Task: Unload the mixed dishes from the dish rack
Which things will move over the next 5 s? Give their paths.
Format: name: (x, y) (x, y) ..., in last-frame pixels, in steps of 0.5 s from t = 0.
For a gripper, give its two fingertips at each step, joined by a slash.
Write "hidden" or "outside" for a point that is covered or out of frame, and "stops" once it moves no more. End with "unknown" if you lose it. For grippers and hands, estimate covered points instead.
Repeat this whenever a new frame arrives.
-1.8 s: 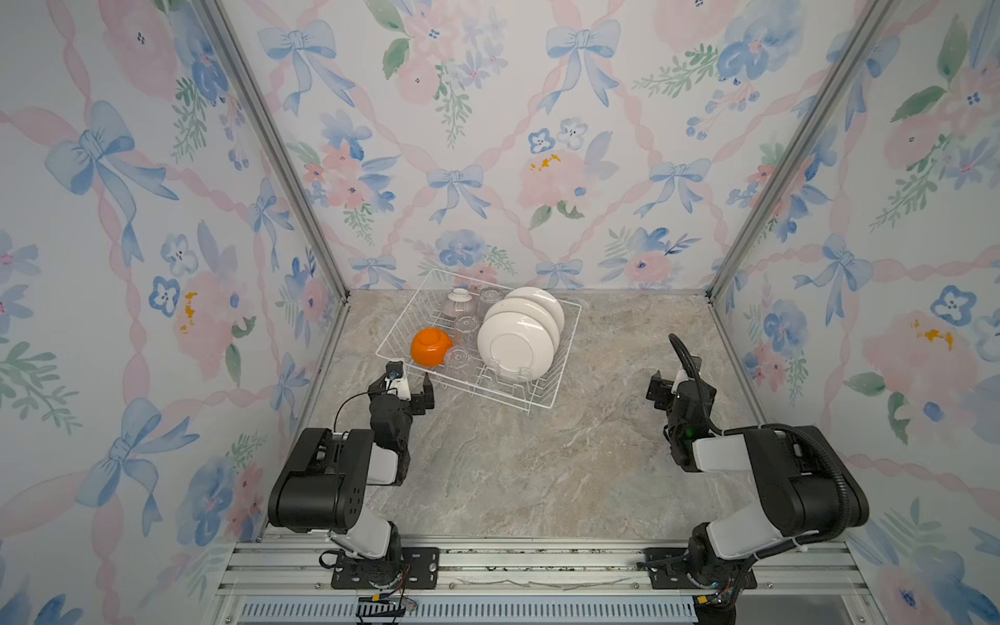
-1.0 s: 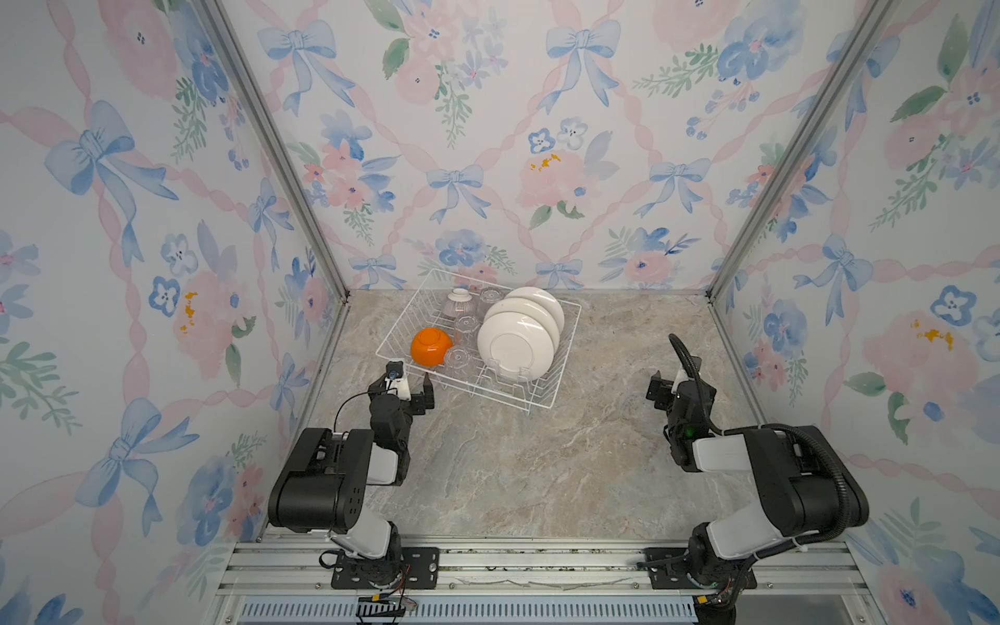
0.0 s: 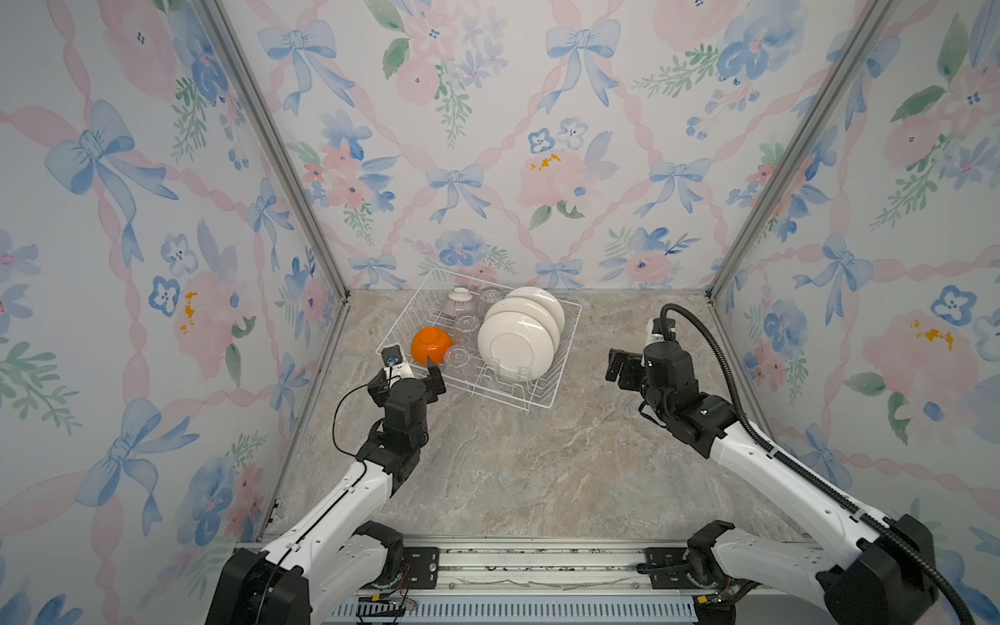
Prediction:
white wire dish rack: (481, 337) (481, 337) (481, 337) (481, 337) (500, 345) (518, 353) (541, 367) (550, 373) stops
green-rimmed plate: (516, 347) (516, 347) (516, 347) (516, 347) (533, 353) (551, 360) (576, 374) (586, 381) stops
watermelon-patterned plate: (522, 331) (522, 331) (522, 331) (522, 331) (539, 337) (556, 343) (580, 358) (591, 366) stops
white plate: (531, 316) (531, 316) (531, 316) (531, 316) (546, 321) (561, 326) (587, 341) (598, 348) stops
orange bowl: (431, 347) (431, 347) (431, 347) (431, 347) (446, 357) (461, 367) (481, 375) (489, 378) stops
small pale bowl: (458, 302) (458, 302) (458, 302) (458, 302) (470, 309) (482, 317) (505, 326) (516, 330) stops
clear glass: (456, 361) (456, 361) (456, 361) (456, 361) (476, 370) (496, 379) (517, 392) (525, 397) stops
clear glass: (466, 327) (466, 327) (466, 327) (466, 327) (482, 335) (498, 344) (520, 355) (530, 359) stops
clear glass: (489, 300) (489, 300) (489, 300) (489, 300) (503, 306) (516, 313) (541, 324) (552, 330) stops
robot's left gripper: (385, 370)/(428, 359) (411, 379)/(452, 371) (411, 385)/(452, 376) stops
robot's right gripper: (612, 351)/(653, 357) (565, 375)/(595, 379) (553, 377)/(576, 381) (554, 375)/(568, 376) (567, 374)/(578, 376) (597, 386)/(606, 389) (625, 411)/(631, 413) (626, 414)/(655, 420) (616, 384)/(641, 383) (606, 375)/(629, 372) (599, 376)/(615, 373)

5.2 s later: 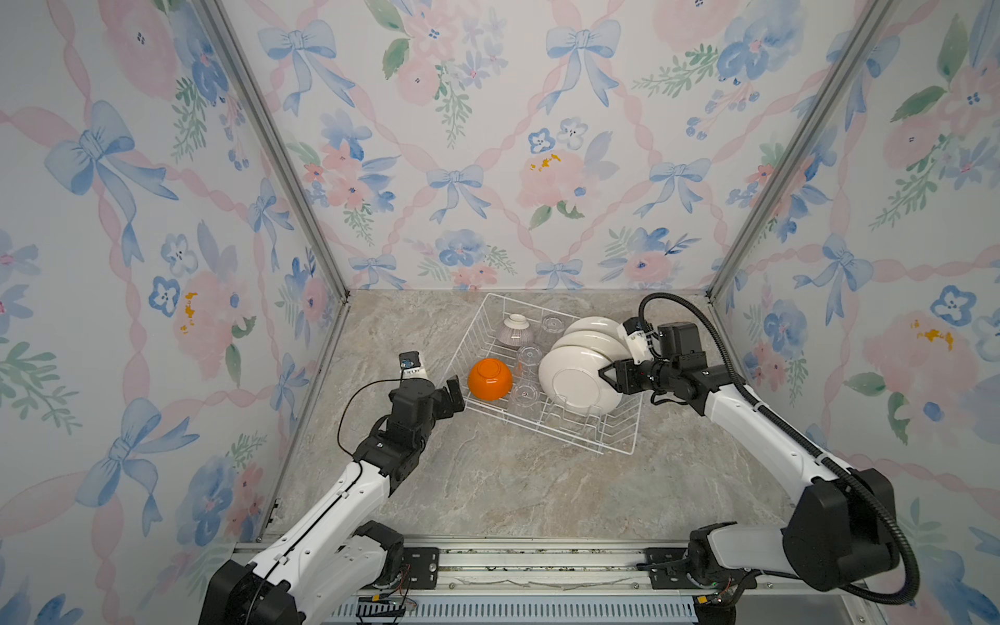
green-rimmed plate: (581, 381) (575, 380) (564, 380) (559, 376) (554, 372) (548, 369) (556, 352) (562, 335) (571, 323) (577, 319) (580, 319)
robot's left gripper: (416, 386)/(456, 379) (417, 383)/(458, 376) (418, 382)/(458, 374) (418, 379)/(459, 372) (419, 377)/(459, 370) (427, 367)/(467, 362) (466, 356)/(508, 367) (501, 355)/(542, 376) (532, 349)/(570, 370) (555, 336)/(583, 350) (567, 333)/(580, 338)
robot's right gripper: (599, 373)/(612, 370) (590, 373)/(602, 368) (573, 374)/(581, 370) (564, 375)/(568, 373) (559, 378)/(561, 376) (551, 367)/(552, 366) (557, 347)/(559, 347) (562, 334)/(564, 334) (572, 313)/(574, 314) (578, 308)/(580, 309) (581, 310)/(583, 312)

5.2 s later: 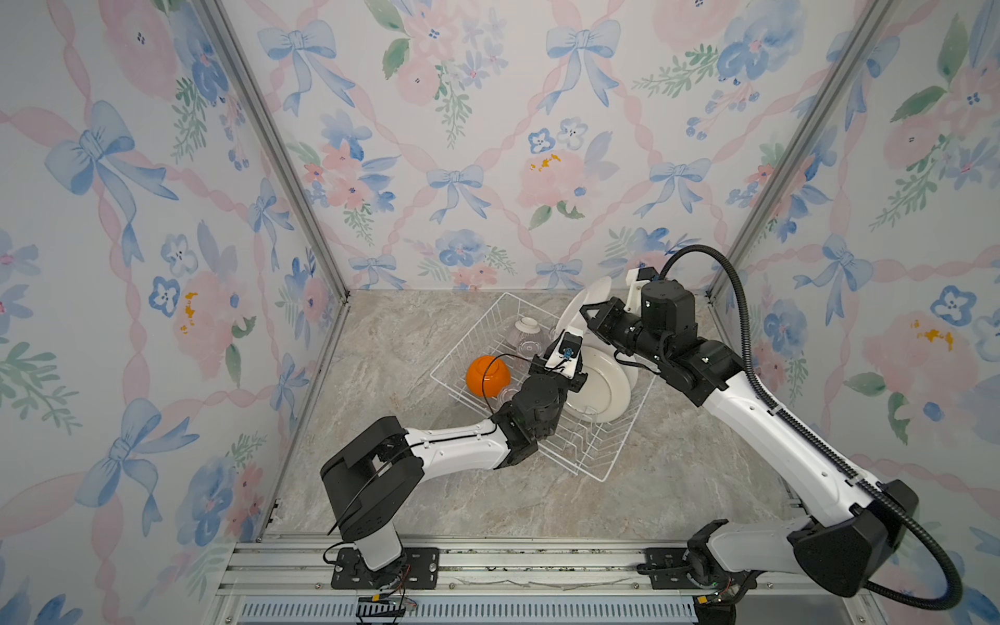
green-rimmed plate: (581, 319) (578, 314) (562, 308) (507, 295) (429, 298) (391, 333) (379, 362) (387, 377) (395, 384) stops
robot's left gripper: (565, 331)/(577, 335) (564, 326)/(573, 329) (544, 321)/(546, 321) (499, 303)/(501, 303) (405, 317)/(407, 317) (368, 354)/(369, 353) (356, 379)/(357, 378) (364, 394)/(365, 393) (369, 400)/(374, 395) (366, 409)/(386, 390) (377, 406)/(402, 384)
robot's right gripper: (581, 309)/(582, 310) (582, 305)/(583, 307) (612, 292)/(621, 303) (617, 324)/(635, 337) (601, 363)/(634, 370) (601, 375)/(635, 379) (606, 388)/(641, 389) (612, 399)/(647, 399) (613, 403)/(649, 403) (613, 397)/(650, 396) (619, 394)/(656, 395)

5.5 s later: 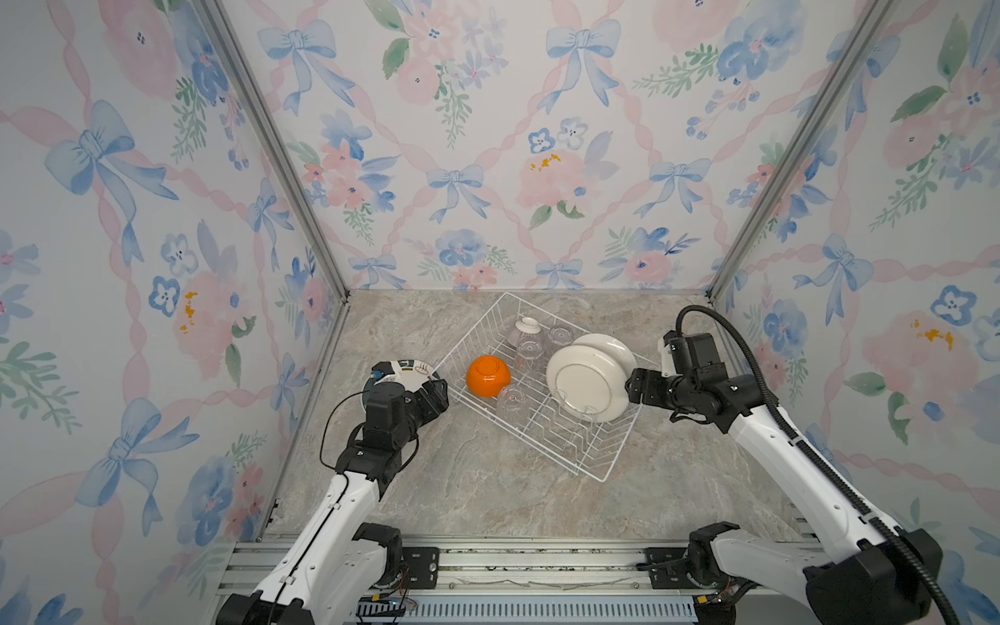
white wire dish rack: (547, 383) (551, 382) (559, 379) (576, 373) (587, 370) stops
white plate: (602, 367) (606, 368) (615, 372) (628, 382) (636, 389) (636, 389) (636, 389) (636, 391) stops
orange bowl: (488, 375) (492, 371) (504, 360) (528, 343) (544, 336) stops
small pale bowl: (527, 333) (533, 331) (552, 327) (587, 325) (606, 328) (606, 328) (606, 328) (606, 328) (611, 331) stops
clear glass: (512, 402) (513, 396) (517, 383) (527, 365) (536, 356) stops
clear glass: (530, 352) (535, 350) (547, 345) (571, 338) (586, 336) (586, 336) (586, 336) (586, 336) (589, 337) (591, 339) hidden
clear glass: (559, 337) (565, 337) (580, 337) (607, 340) (622, 344) (622, 344) (622, 344) (622, 344) hidden hidden hidden
robot's left gripper: (420, 398)/(444, 383) (453, 392)/(465, 386) (467, 367)/(473, 364) (491, 330)/(495, 328) (501, 318)/(533, 315) (490, 303)/(530, 306) (460, 342)/(502, 344) (454, 355)/(495, 355) (453, 357)/(494, 356) (456, 355)/(497, 355) (481, 359)/(523, 366)
robot's right gripper: (626, 386)/(662, 392) (625, 386)/(661, 394) (631, 390)/(668, 397) (634, 398)/(670, 405) (634, 402)/(660, 408) (627, 399)/(643, 403) (617, 387)/(625, 389) (604, 386)/(612, 386) (597, 385)/(601, 385) (591, 372)/(595, 372) (594, 354)/(597, 355)

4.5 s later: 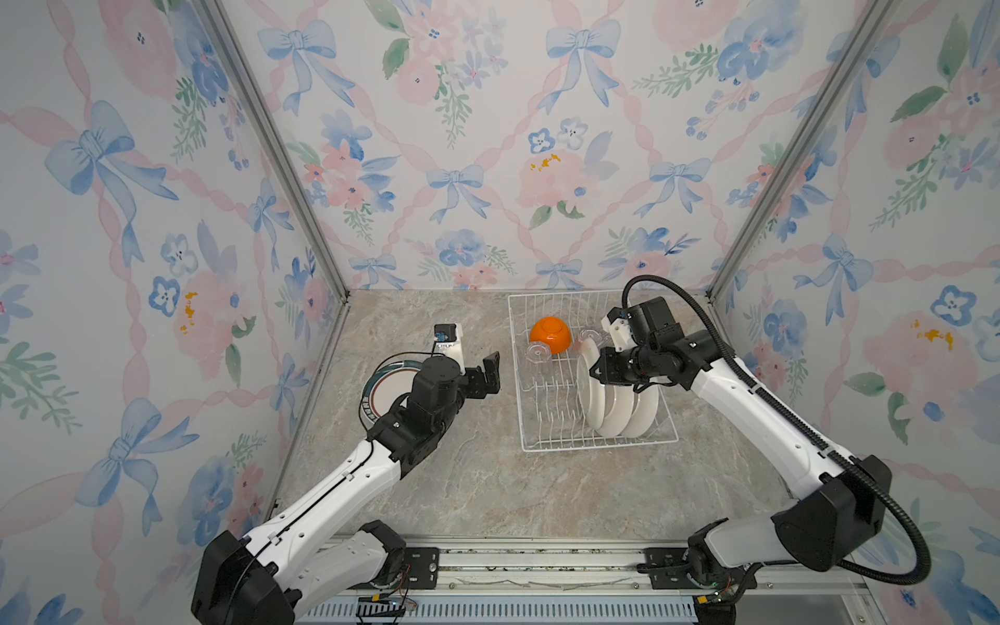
watermelon-patterned plate: (591, 383) (591, 368) (590, 354) (589, 342) (591, 336) (592, 338) (592, 341) (592, 342) (592, 344) (580, 347) (552, 328)
robot's left gripper: (456, 355)/(497, 355) (481, 359)/(523, 366) (514, 383)/(558, 399) (556, 372)/(600, 396) (569, 358)/(613, 376) (577, 353)/(605, 363) (579, 351)/(600, 358) (582, 354)/(591, 357) (580, 352)/(583, 354) (568, 357)/(571, 358) (531, 341)/(535, 341)
robot's right gripper: (591, 372)/(595, 372) (594, 354)/(597, 355) (594, 341)/(597, 342) (595, 327)/(597, 328) (599, 321)/(601, 322) (602, 328)/(604, 330) (600, 329)/(602, 331) (599, 329)/(601, 331) (598, 327)/(599, 328) (602, 313)/(611, 323) (611, 310)/(629, 324)

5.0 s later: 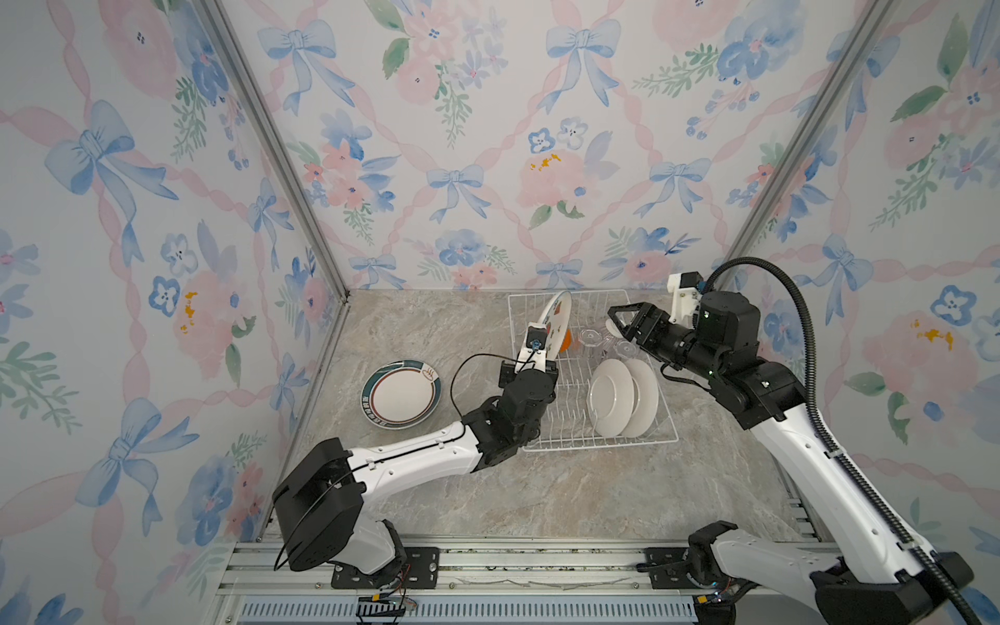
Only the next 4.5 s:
green-rimmed plate: (402, 394) (402, 394) (402, 394) (402, 394) (404, 393) (409, 393) (414, 392) (419, 390) (423, 387) (426, 385)
watermelon-patterned plate: (552, 328) (464, 349) (404, 378) (401, 386) (402, 388) (405, 392) (408, 395) (413, 393) (419, 388) (425, 384)
robot's left gripper: (531, 341)/(535, 341) (411, 357)/(415, 355) (381, 393)/(384, 390) (380, 399)/(382, 397) (381, 399)/(382, 397) (375, 410)/(389, 391) (375, 417)/(398, 389) (381, 416)/(407, 390) (384, 411)/(414, 388) (389, 396)/(422, 376)
robot's right gripper: (611, 310)/(629, 324) (603, 349)/(636, 357) (601, 355)/(637, 360) (601, 356)/(638, 361) (601, 358)/(637, 362) (598, 360)/(634, 364) (596, 362)/(633, 365) (594, 366)/(632, 368) stops

